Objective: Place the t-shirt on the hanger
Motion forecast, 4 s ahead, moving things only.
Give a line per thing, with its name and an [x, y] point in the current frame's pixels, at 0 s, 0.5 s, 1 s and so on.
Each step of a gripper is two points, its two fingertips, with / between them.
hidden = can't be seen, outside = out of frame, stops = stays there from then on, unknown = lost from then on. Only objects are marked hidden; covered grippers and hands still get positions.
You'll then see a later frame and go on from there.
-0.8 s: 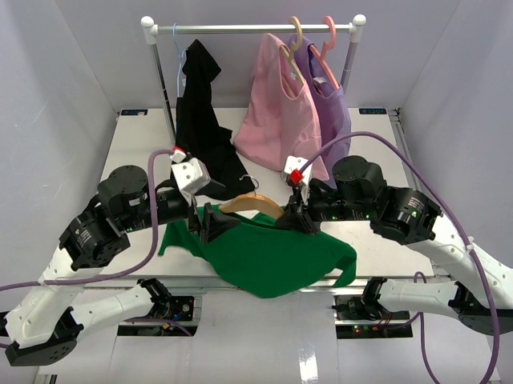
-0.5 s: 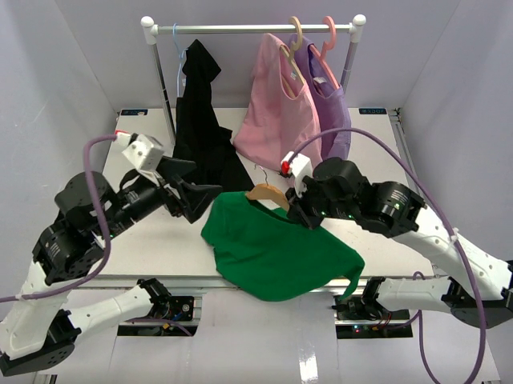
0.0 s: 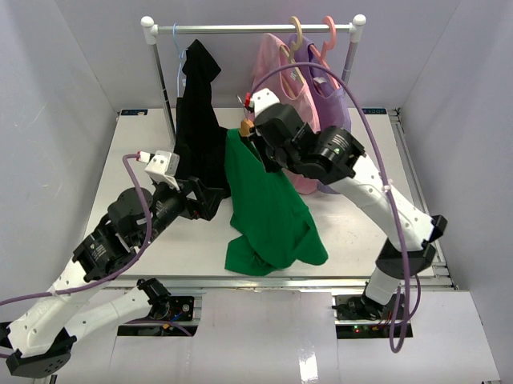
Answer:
green t-shirt: [266, 209] [259, 178] [250, 158] [246, 145] [245, 133] stops
wooden hanger with metal hook: [251, 137] [251, 107] [244, 87] [243, 74] [243, 62] [247, 60] [248, 64] stops
robot's left gripper: [197, 182]/[223, 189] [186, 182]/[212, 190] [186, 189]/[210, 199] [189, 193]/[213, 204] [189, 196]/[212, 209] [197, 199]/[219, 214] [201, 200]/[221, 217] [214, 192]/[234, 210] [225, 182]/[247, 196]
robot's right gripper: [263, 155]/[267, 154] [258, 126]/[261, 125] [244, 101]/[247, 100] [247, 91]/[250, 90] [246, 82]/[249, 81] [249, 76]/[253, 75] [243, 80]/[254, 78] [250, 85]/[280, 77] [289, 170]/[317, 161]

